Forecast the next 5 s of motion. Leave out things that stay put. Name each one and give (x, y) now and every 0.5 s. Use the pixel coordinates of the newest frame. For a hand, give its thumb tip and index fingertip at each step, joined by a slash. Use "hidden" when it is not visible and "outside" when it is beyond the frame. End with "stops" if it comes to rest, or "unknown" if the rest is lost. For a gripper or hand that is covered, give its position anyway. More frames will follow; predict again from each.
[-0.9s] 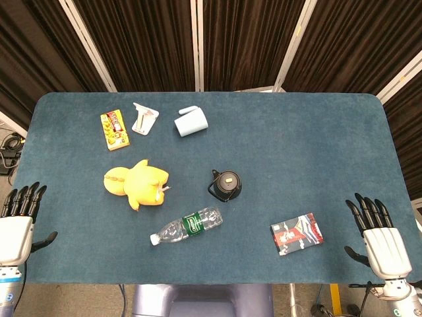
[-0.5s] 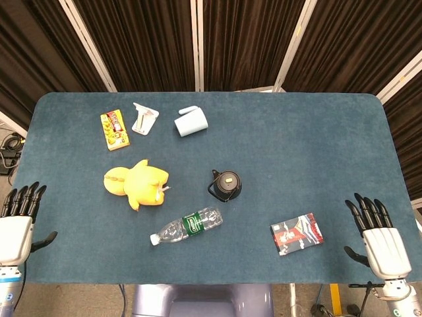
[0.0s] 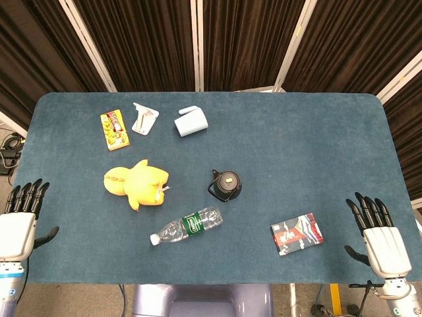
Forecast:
yellow plush toy: (138, 184) (138, 184) (138, 184) (138, 184) (141, 183) (146, 184) (141, 183) (134, 181) (131, 177) (136, 180) (135, 180)
left robot hand: (58, 227)/(49, 183) (74, 207)/(82, 171) (102, 199)/(117, 166) (119, 197)/(134, 166) (130, 195)/(144, 166) (143, 201)/(160, 172) (140, 199)/(156, 171) (129, 195)/(144, 166) (117, 190)/(130, 159) (107, 194)/(118, 156) (49, 213)/(50, 181)

